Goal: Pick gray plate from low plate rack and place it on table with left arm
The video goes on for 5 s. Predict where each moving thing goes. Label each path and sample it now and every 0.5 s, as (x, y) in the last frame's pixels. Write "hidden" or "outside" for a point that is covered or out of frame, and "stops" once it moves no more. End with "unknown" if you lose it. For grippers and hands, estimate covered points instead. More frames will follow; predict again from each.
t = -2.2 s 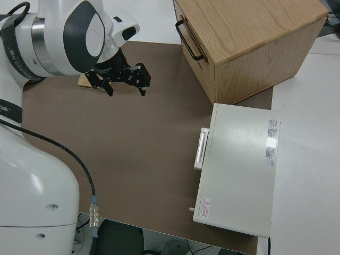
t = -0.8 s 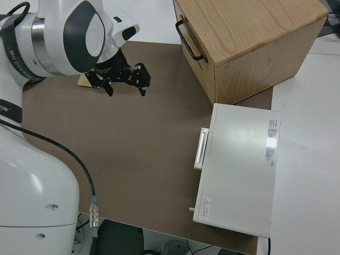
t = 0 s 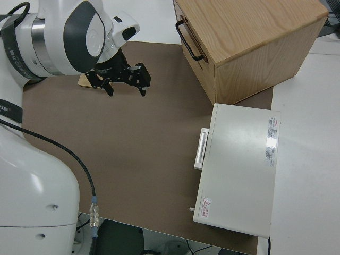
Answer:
gray plate: hidden hidden hidden hidden hidden hidden (7, 130) (15, 130) (17, 130) stops

